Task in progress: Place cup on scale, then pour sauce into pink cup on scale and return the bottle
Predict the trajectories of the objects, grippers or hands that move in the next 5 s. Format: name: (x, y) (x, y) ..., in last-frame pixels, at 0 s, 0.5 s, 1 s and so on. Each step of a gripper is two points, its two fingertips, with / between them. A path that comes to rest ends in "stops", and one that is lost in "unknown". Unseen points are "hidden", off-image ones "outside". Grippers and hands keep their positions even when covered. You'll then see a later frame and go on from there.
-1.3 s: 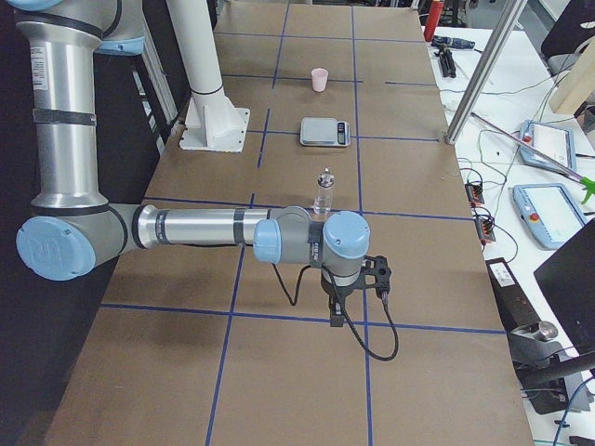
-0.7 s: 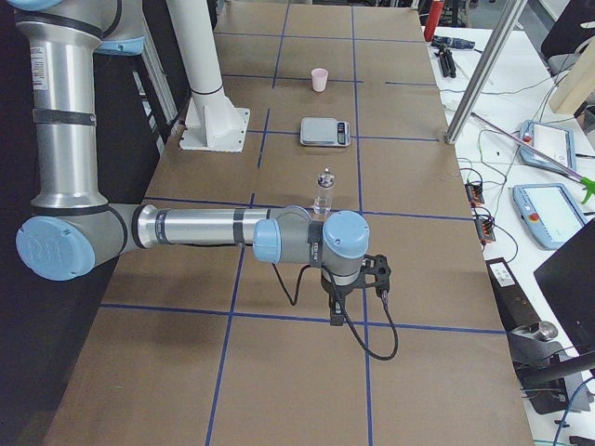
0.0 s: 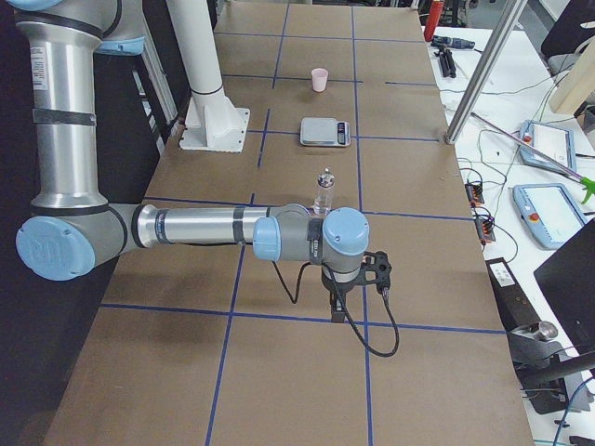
robot's left gripper: outside outside/(334, 4) (335, 22)/(332, 29) (331, 43)/(329, 52) (323, 51)/(323, 61) (321, 59)/(322, 70) (320, 64)/(320, 74) (319, 67)/(319, 76) (319, 70)/(319, 76) stops

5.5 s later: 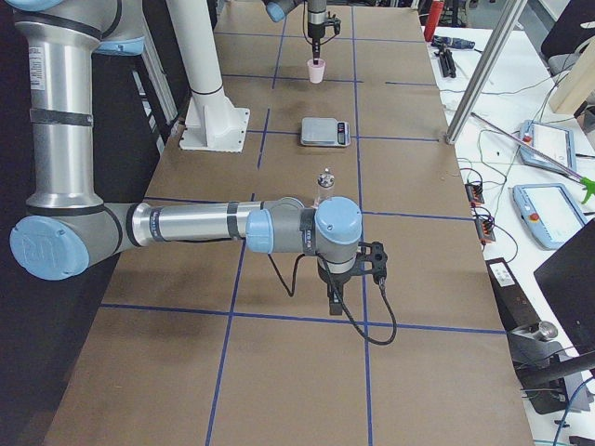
pink cup: (316, 71) (324, 74) (328, 82) (326, 98) (323, 114) (322, 118) stops
robot's left gripper: (317, 65)/(317, 65) (323, 62)/(323, 62) (328, 80)/(328, 81) (320, 104)/(321, 104) (320, 111)/(321, 112) (320, 112)/(321, 112) (320, 110)/(321, 113) (318, 98)/(324, 108) (323, 76)/(328, 87) (335, 52)/(337, 63) (347, 27)/(346, 39)
robot's right gripper: (333, 274)/(335, 308) (334, 270)/(337, 303) (337, 265)/(340, 298) (340, 259)/(344, 291) (337, 256)/(342, 288) (337, 253)/(342, 286) (337, 252)/(342, 285) (338, 242)/(342, 274) (318, 188)/(318, 217) (302, 152)/(299, 177) (297, 149)/(293, 171)

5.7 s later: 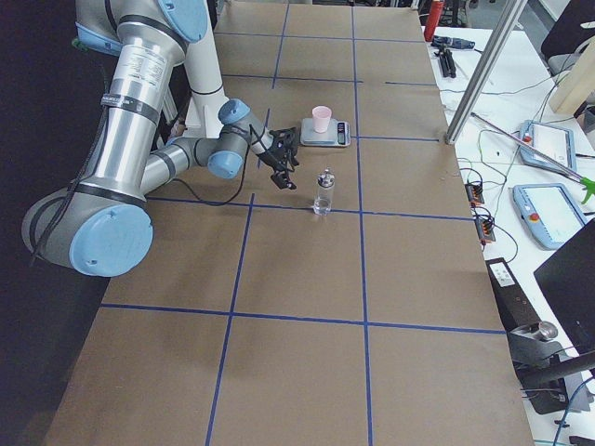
clear glass sauce bottle: (324, 193) (324, 193) (324, 193) (324, 193) (324, 193) (324, 193) (324, 193) (324, 192) (327, 187) (332, 175) (337, 158)
robot's right gripper: (297, 166)/(294, 187) (303, 181)/(301, 202) (306, 190)/(306, 211) (309, 191)/(310, 211) (312, 188)/(314, 207) (317, 189)/(319, 207) (323, 188)/(325, 207) (327, 186)/(329, 205) (332, 188)/(334, 201) (337, 173)/(340, 185) (342, 155)/(346, 166)

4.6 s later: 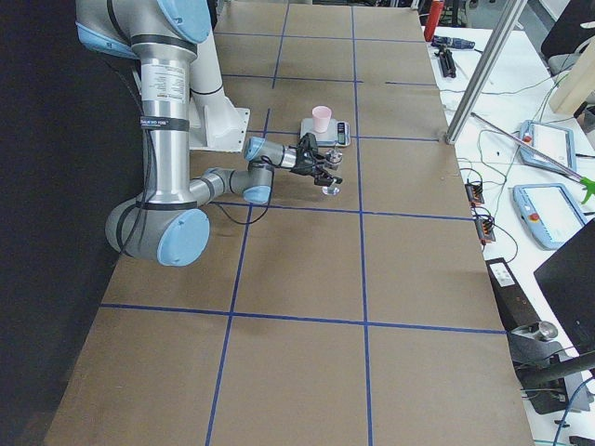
clear glass sauce bottle: (333, 173) (338, 153) (342, 138) (343, 135) (345, 132) (346, 130) (345, 129) stops
robot's left gripper: outside/(351, 0) outside/(351, 0) outside outside outside stops
robot's right gripper: (338, 169)/(341, 181) (343, 148)/(348, 159) (347, 137)/(354, 143) (353, 137)/(359, 137) (351, 136)/(356, 132) (352, 134)/(357, 128) (353, 132)/(358, 124) (351, 132)/(355, 121) (349, 133)/(352, 121) stops

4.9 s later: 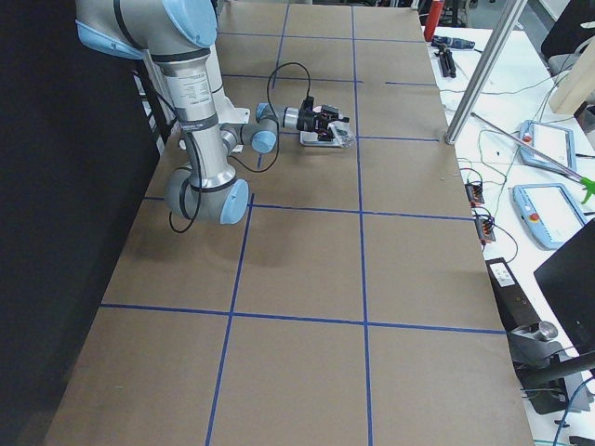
clear glass sauce bottle: (340, 130) (341, 126) (341, 121) (341, 119) (340, 120) (339, 121) (338, 124) (338, 129) (337, 135) (336, 140) (337, 154)
robot's left gripper: outside/(341, 2) outside/(341, 2) outside/(342, 2) outside/(342, 2) outside/(343, 2) outside/(344, 2) outside/(344, 2) outside/(344, 1) outside outside outside
robot's right gripper: (346, 135)/(349, 122) (346, 131)/(348, 117) (346, 126)/(348, 111) (346, 125)/(348, 109) (347, 125)/(348, 109) (346, 126)/(348, 112) (345, 127)/(347, 114) (344, 123)/(347, 114) (343, 122)/(346, 119) (343, 135)/(346, 138) (343, 158)/(346, 167)

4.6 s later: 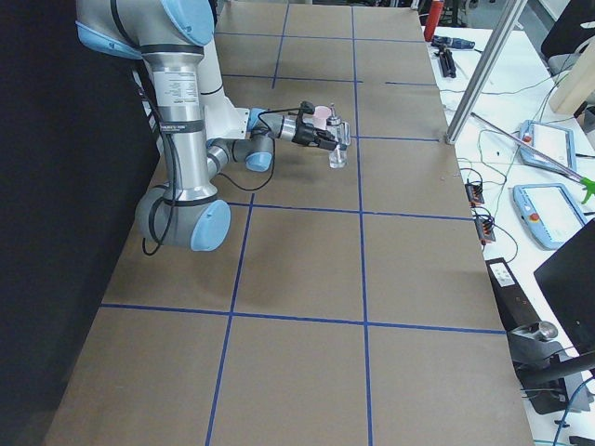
clear glass sauce bottle: (336, 141) (337, 158) (339, 174) (339, 185) (337, 188) (336, 191) (334, 193) stops
robot's right gripper: (343, 141)/(346, 146) (343, 163)/(346, 173) (347, 174)/(346, 188) (348, 187)/(346, 200) (347, 189)/(345, 202) (344, 188)/(342, 201) (342, 191)/(340, 204) (341, 193)/(339, 206) (340, 193)/(339, 206) (339, 191)/(337, 207) (337, 188)/(335, 207)

